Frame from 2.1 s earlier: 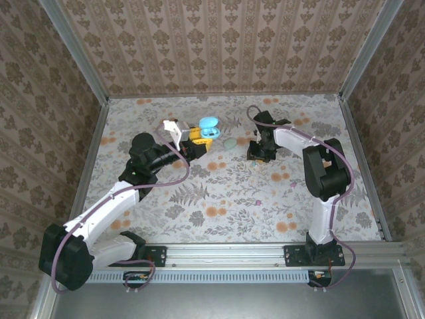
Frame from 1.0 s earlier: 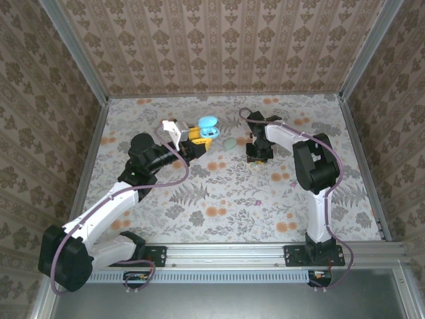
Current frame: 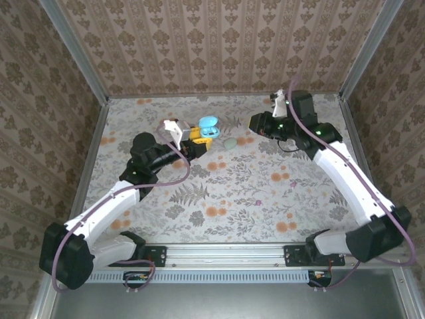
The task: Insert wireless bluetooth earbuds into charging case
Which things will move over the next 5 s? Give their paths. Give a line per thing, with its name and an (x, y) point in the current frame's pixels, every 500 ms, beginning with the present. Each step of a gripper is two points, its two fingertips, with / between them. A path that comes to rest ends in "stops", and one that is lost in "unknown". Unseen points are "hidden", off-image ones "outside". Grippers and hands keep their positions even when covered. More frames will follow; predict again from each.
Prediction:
blue charging case: (209, 128) (210, 129) (212, 130) (212, 130) (212, 130) (212, 130) (212, 130) (212, 130) (212, 131) (213, 134) (215, 138)
blue earbud: hidden hidden hidden hidden hidden hidden (207, 134) (208, 135) (208, 136) (210, 139) (211, 142)
robot's left gripper: (208, 132)/(212, 138) (210, 133)/(214, 139) (210, 133)/(214, 139) (211, 133)/(215, 139) (211, 133)/(215, 139) (211, 133)/(215, 139) (211, 133)/(215, 139) (211, 133)/(215, 139) (212, 134)/(215, 140) (213, 138)/(216, 144) (214, 142)/(217, 148)
robot's right gripper: (247, 122)/(250, 123) (213, 125)/(215, 126) (205, 125)/(208, 126) (204, 125)/(206, 126) (204, 126)/(208, 126) (204, 125)/(209, 125) (204, 123)/(209, 123) (207, 127)/(213, 126) (207, 134)/(212, 128) (209, 144)/(212, 134) (211, 147)/(212, 136)

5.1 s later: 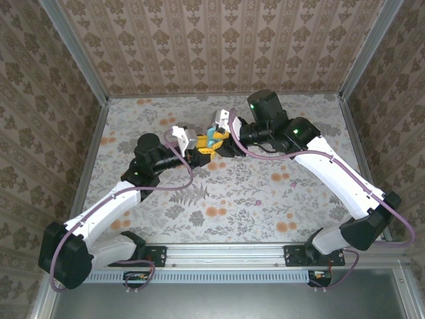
blue charging case: (215, 138) (215, 138) (215, 138) (215, 138) (214, 136) (212, 133) stops
blue earbud: (211, 142) (211, 142) (211, 142) (210, 142) (209, 140) (208, 137) (207, 135) (206, 135) (206, 135) hidden hidden
robot's left gripper: (215, 142)/(217, 149) (215, 142)/(217, 149) (214, 142)/(217, 148) (214, 142)/(217, 148) (213, 140)/(216, 146) (211, 136)/(215, 142) stops
robot's right gripper: (211, 147)/(212, 136) (211, 146)/(212, 137) (210, 146)/(211, 137) (208, 145)/(209, 140) (208, 140)/(209, 137) (210, 125)/(212, 124) (209, 128)/(211, 127) (205, 131)/(207, 131) stops

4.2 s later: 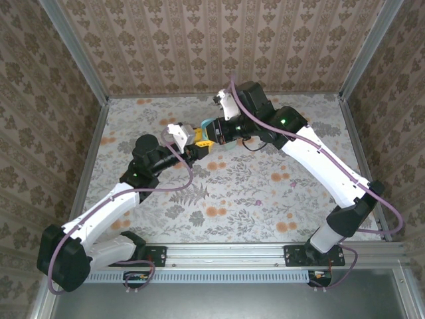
blue charging case: (210, 130) (210, 131) (210, 131) (211, 131) (212, 131) (213, 132) (215, 135) (216, 137) (216, 133) (217, 131) (222, 130)
robot's left gripper: (209, 133)/(213, 139) (209, 134)/(213, 140) (209, 134)/(213, 140) (209, 134)/(213, 140) (209, 133)/(213, 139) (213, 137)/(216, 144) (215, 140)/(218, 147) (214, 136)/(217, 143) (214, 132)/(217, 139) stops
robot's right gripper: (204, 132)/(207, 132) (203, 134)/(206, 133) (203, 133)/(208, 132) (203, 133)/(209, 131) (204, 127)/(211, 125) (227, 107)/(234, 107) (212, 118)/(220, 118) (215, 129)/(223, 130) (216, 124)/(221, 129) (215, 128)/(218, 133) (216, 129)/(217, 132)

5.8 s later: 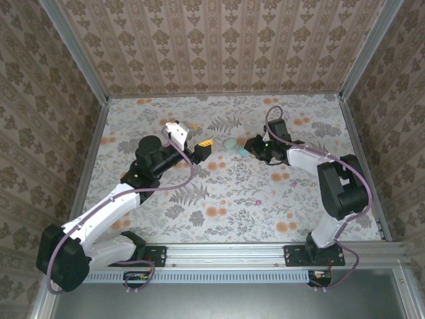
pink charging case: hidden hidden hidden (170, 147) (170, 147) (170, 147) (170, 147) hidden hidden (205, 139) (213, 145)
robot's left gripper: (199, 126)/(213, 139) (191, 126)/(207, 136) (186, 126)/(204, 134) (165, 133)/(180, 132) (161, 139)/(175, 137) (168, 142)/(181, 142) (170, 145)/(182, 147) (171, 147)/(180, 150) (178, 149)/(184, 152) (206, 136)/(210, 145) (213, 142)/(215, 151)
robot's right gripper: (244, 147)/(248, 150) (242, 151)/(247, 154) (244, 153)/(254, 158) (248, 139)/(259, 144) (251, 142)/(263, 146) (252, 145)/(264, 150) (252, 147)/(264, 151) (252, 147)/(265, 152) (251, 148)/(262, 152) (233, 137)/(240, 141) (216, 140)/(223, 143)

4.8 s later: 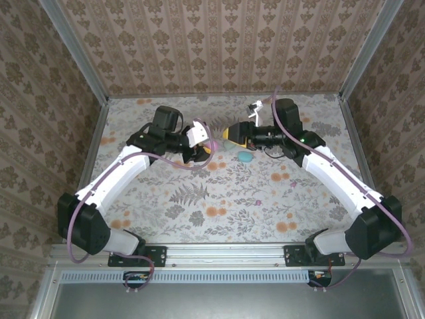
pink charging case: (212, 145) (213, 145) (216, 138) (220, 124) (218, 119) (215, 115) (212, 114) (211, 114) (213, 115) (214, 116) (221, 124)
robot's left gripper: (212, 142)/(214, 151) (213, 142)/(216, 151) (213, 142)/(216, 151) (198, 122)/(208, 140) (203, 108)/(211, 126) (212, 111)/(215, 124) (212, 111)/(215, 122) (212, 111)/(216, 123) (213, 113)/(215, 123) (214, 115)/(216, 123) (222, 125)/(224, 132)
robot's right gripper: (223, 135)/(229, 138) (212, 142)/(219, 146) (211, 143)/(215, 145) (224, 127)/(225, 130) (226, 109)/(224, 112) (220, 113)/(219, 116) (220, 113)/(218, 117) (217, 113)/(216, 117) (217, 113)/(216, 117) (218, 113)/(217, 120) (227, 130)/(233, 125)

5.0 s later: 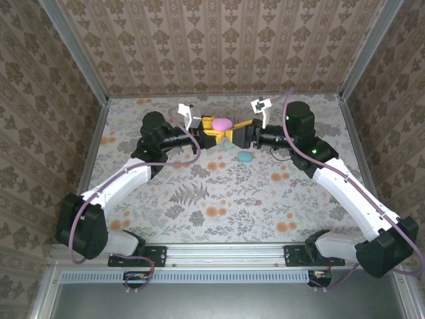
robot's right gripper: (226, 132)/(233, 127) (229, 136)/(237, 130) (227, 136)/(234, 133) (227, 135)/(234, 133) (230, 125)/(237, 125) (233, 123)/(240, 123) (280, 141)/(288, 147) (291, 175)/(300, 182) (289, 182)/(296, 187) (289, 181)/(294, 184) (288, 182)/(293, 184)

